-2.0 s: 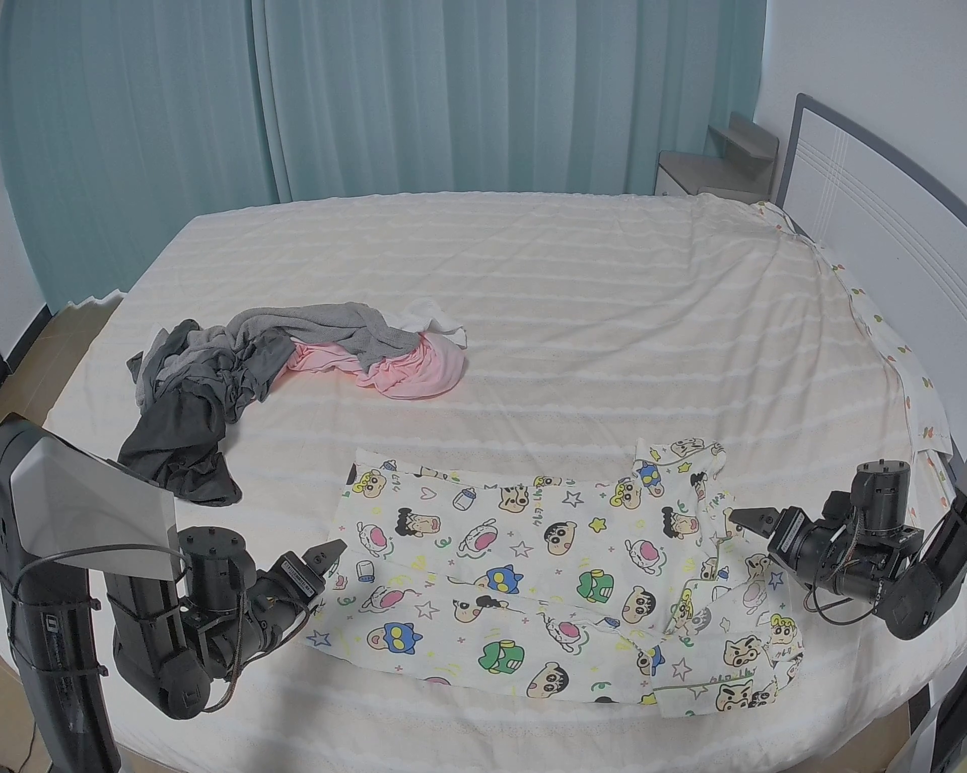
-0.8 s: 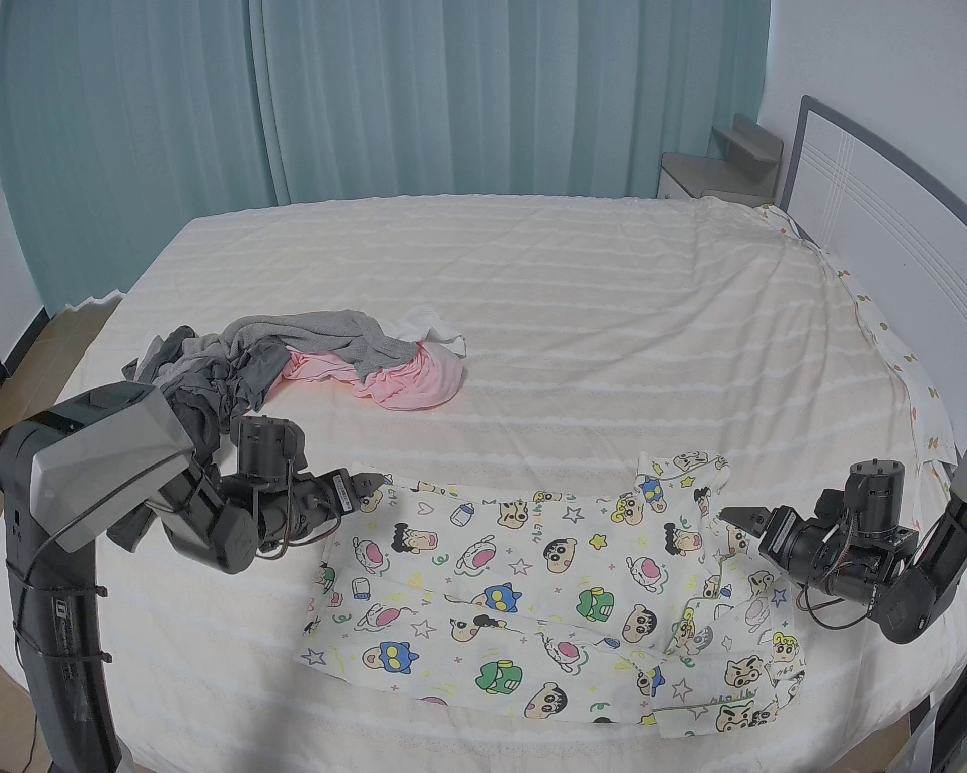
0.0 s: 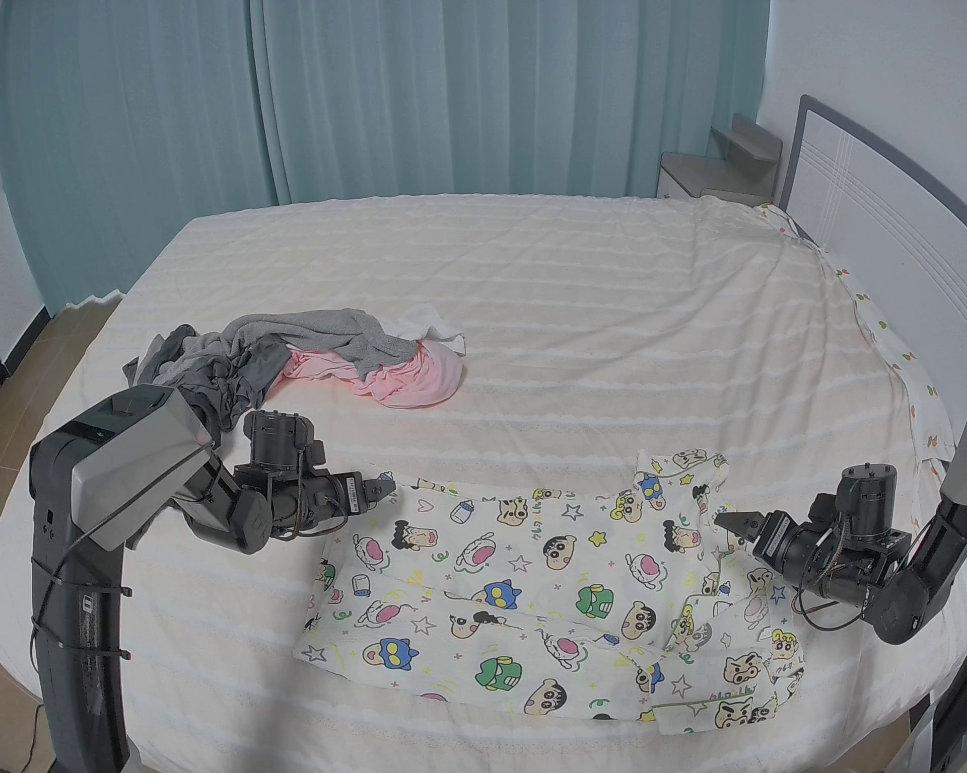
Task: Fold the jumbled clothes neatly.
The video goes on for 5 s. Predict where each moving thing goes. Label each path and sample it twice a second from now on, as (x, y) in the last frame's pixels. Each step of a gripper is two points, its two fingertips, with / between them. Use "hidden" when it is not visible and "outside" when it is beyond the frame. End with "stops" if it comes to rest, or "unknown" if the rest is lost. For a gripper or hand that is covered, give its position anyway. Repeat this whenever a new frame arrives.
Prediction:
robot's left gripper: (332, 490)/(389, 483) (343, 492)/(395, 486) (367, 490)/(371, 490) (354, 472)/(357, 471) (349, 468)/(352, 468) (342, 465)/(346, 465) (337, 465)/(340, 465) (332, 468)/(355, 466) (335, 474)/(392, 470) (349, 483)/(406, 480) (375, 476)/(379, 476)
robot's right gripper: (719, 512)/(758, 548) (726, 500)/(762, 538) (728, 470)/(765, 507) (699, 453)/(740, 480) (676, 461)/(720, 480) (667, 471)/(706, 485) (690, 471)/(692, 472) stops

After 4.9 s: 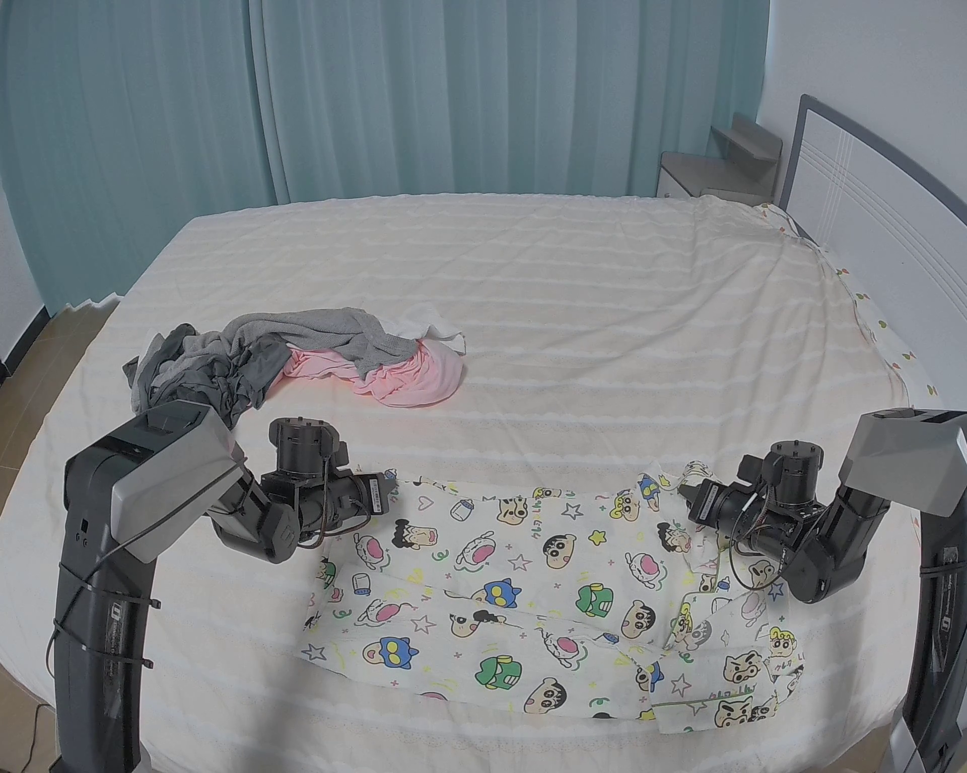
cartoon print shirt: (561, 598) (561, 597) (559, 593) (557, 591) (556, 603) (555, 614) (553, 622) stops
robot's left gripper: (371, 480)/(384, 479) (365, 466)/(367, 466) (349, 446)/(352, 446) (341, 445)/(344, 445) (332, 462)/(335, 461) (315, 498)/(318, 498) (313, 556)/(316, 556) (328, 533)/(335, 532) (332, 499)/(388, 488) (349, 507)/(405, 497) (360, 517)/(412, 509)
robot's right gripper: (682, 480)/(684, 481) (692, 468)/(694, 469) (699, 454)/(701, 455) (702, 448)/(704, 449) (720, 470)/(722, 471) (733, 523)/(734, 524) (729, 588)/(731, 588) (726, 583)/(728, 583) stops

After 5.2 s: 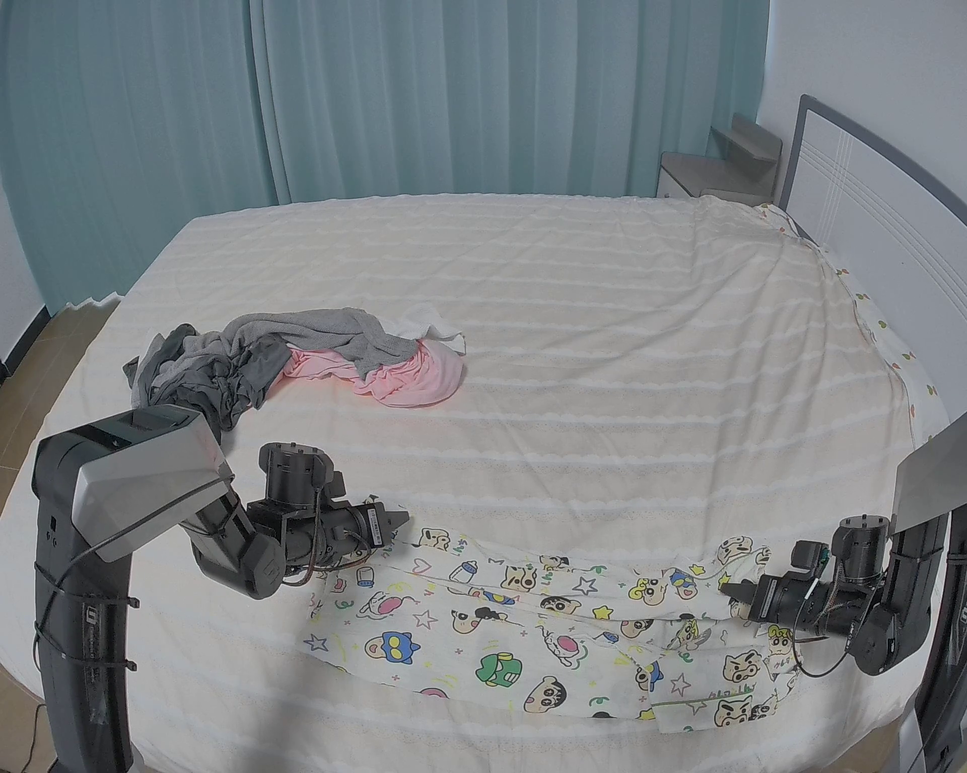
cartoon print shirt: (553, 622) (552, 618) (548, 602) (545, 591) (546, 594) (549, 618) (555, 631) stops
robot's left gripper: (376, 517)/(397, 514) (371, 486)/(373, 485) (346, 453)/(348, 452) (338, 439)/(340, 439) (326, 452)/(328, 452) (313, 504)/(314, 503) (320, 583)/(321, 583) (320, 587)/(322, 586) (289, 586)/(343, 578) (257, 534)/(298, 502) (262, 548)/(297, 508)
robot's right gripper: (724, 580)/(726, 581) (726, 570)/(728, 570) (739, 528)/(741, 528) (742, 502)/(744, 503) (746, 513)/(748, 513) (745, 575)/(747, 575) (744, 601)/(746, 601) (741, 612)/(743, 612) (728, 610)/(769, 609) (767, 550)/(806, 552) (719, 536)/(766, 535)

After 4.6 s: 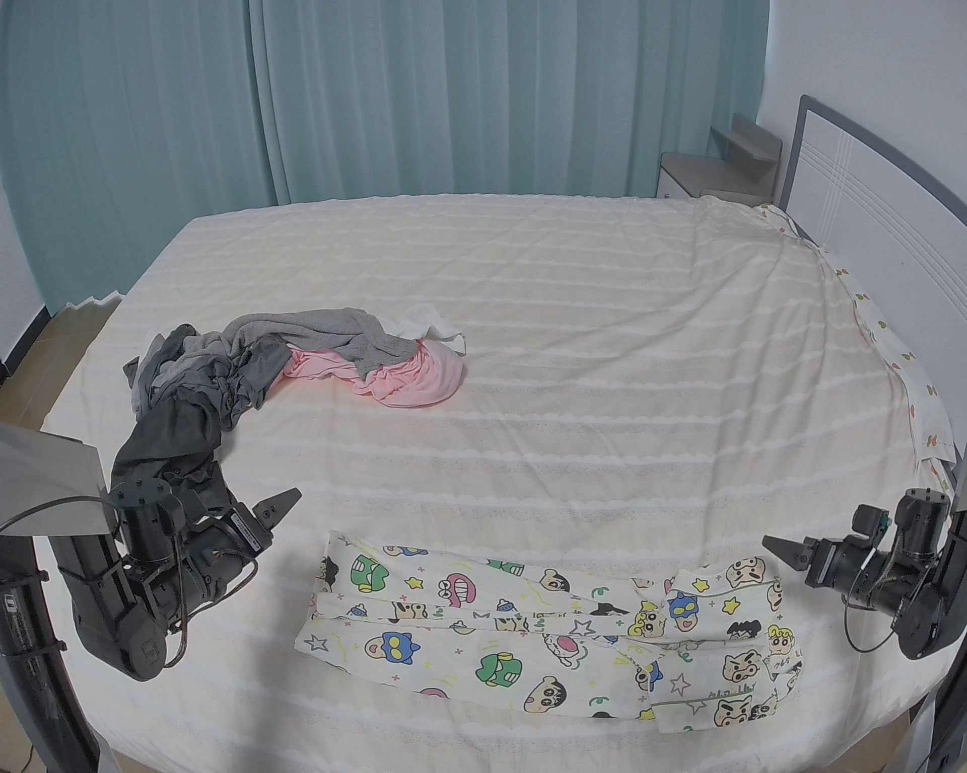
robot's left gripper: (253, 526)/(291, 490) (267, 558)/(303, 518) (275, 577)/(313, 539) (281, 587)/(320, 550) (283, 588)/(323, 552) stops
robot's right gripper: (764, 526)/(804, 529) (709, 533)/(757, 520) (671, 548)/(719, 519) (665, 581)/(711, 550) (657, 594)/(700, 565) (677, 586)/(679, 584) (671, 579)/(674, 577) (645, 595)/(682, 565) (661, 583)/(714, 563) (683, 580)/(732, 570) (690, 570)/(736, 567)

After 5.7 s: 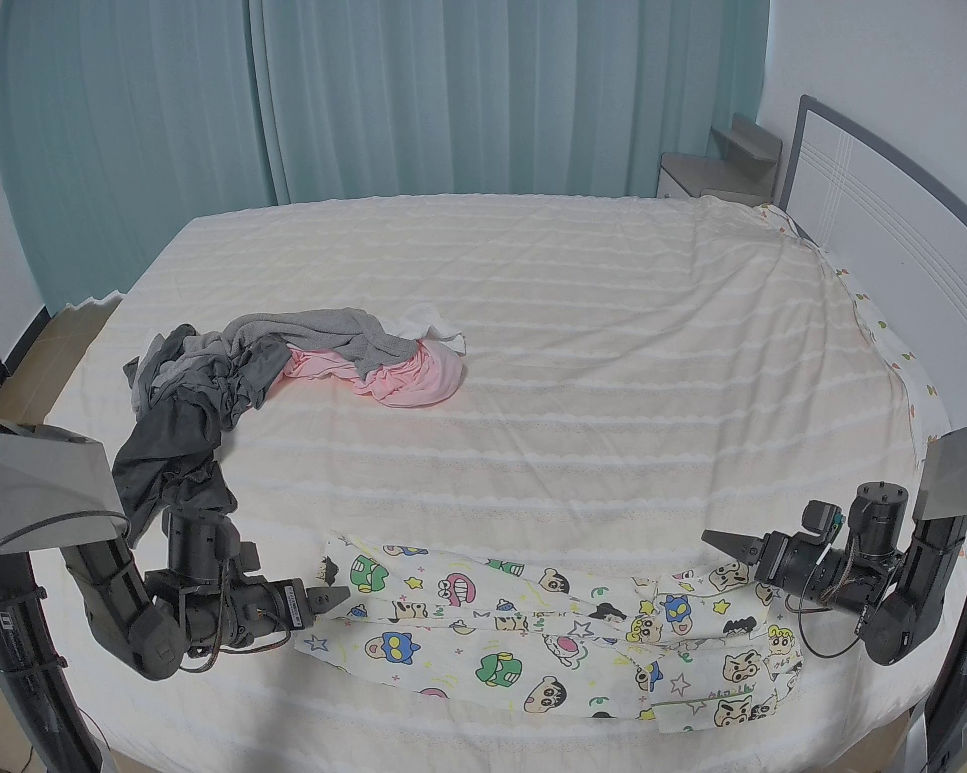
cartoon print shirt: (556, 633) (556, 633) (556, 633) (556, 633) (556, 633) (551, 630) (523, 622) (465, 614) (396, 608) (372, 604) (396, 601)
robot's left gripper: (284, 600)/(344, 593) (295, 567)/(356, 575) (309, 579)/(368, 587) (322, 588)/(373, 595) (345, 599)/(349, 600) (328, 588)/(332, 588) (289, 572)/(293, 572) (218, 553)/(221, 552) (147, 537)/(149, 535) (142, 516)/(143, 515) (234, 490)/(237, 489)
robot's right gripper: (708, 523)/(742, 537) (728, 493)/(754, 514) (730, 493)/(755, 513) (730, 493)/(755, 513) (728, 496)/(754, 516) (735, 490)/(760, 511) (736, 488)/(761, 510) (736, 488)/(761, 510) stops

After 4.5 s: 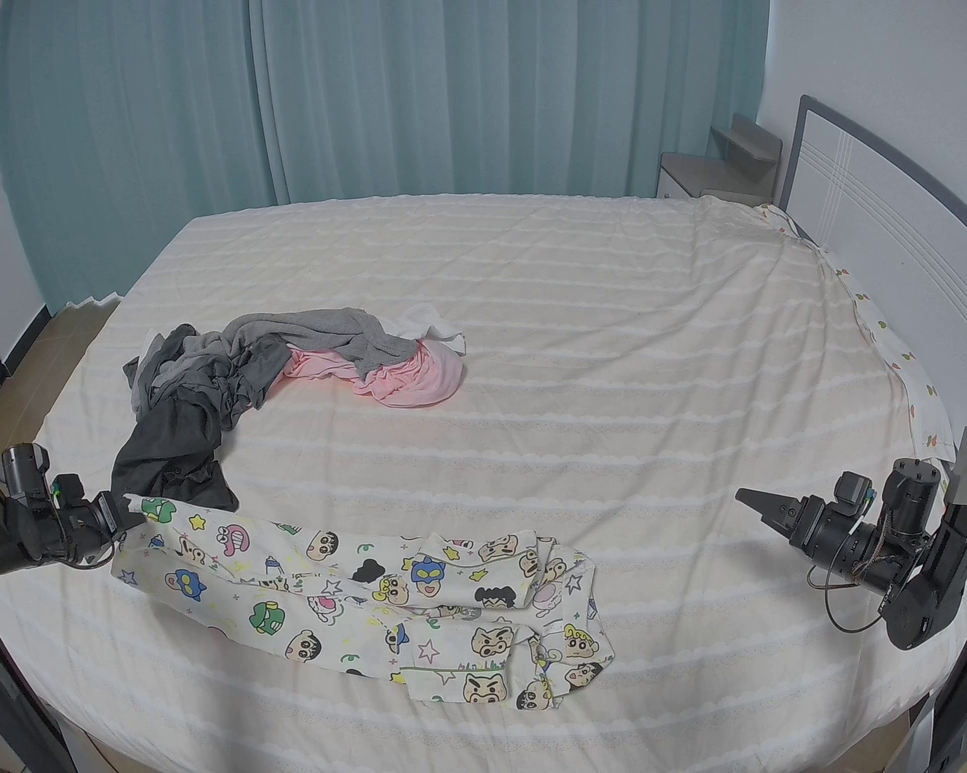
cartoon print shirt: (372, 604) (396, 601) (438, 601) (462, 604) (473, 607) (474, 610) (474, 610) (474, 610) (474, 598) (473, 578) (473, 577)
robot's left gripper: (142, 516)/(143, 515) (234, 490)/(237, 489) (404, 504)/(409, 504) (496, 517)/(501, 516) (542, 542)/(547, 540) (513, 559)/(580, 533) (465, 524)/(541, 491) (349, 564)/(410, 532) (329, 581)/(383, 550) (328, 601)/(383, 571) (327, 602)/(382, 572)
robot's right gripper: (740, 487)/(765, 510) (743, 484)/(767, 507) (745, 482)/(769, 506) (744, 484)/(768, 507) (742, 486)/(767, 509) (741, 488)/(766, 511) (724, 508)/(751, 527) (656, 566)/(690, 573) (566, 596)/(610, 596) (541, 596)/(586, 594) (553, 597)/(561, 597)

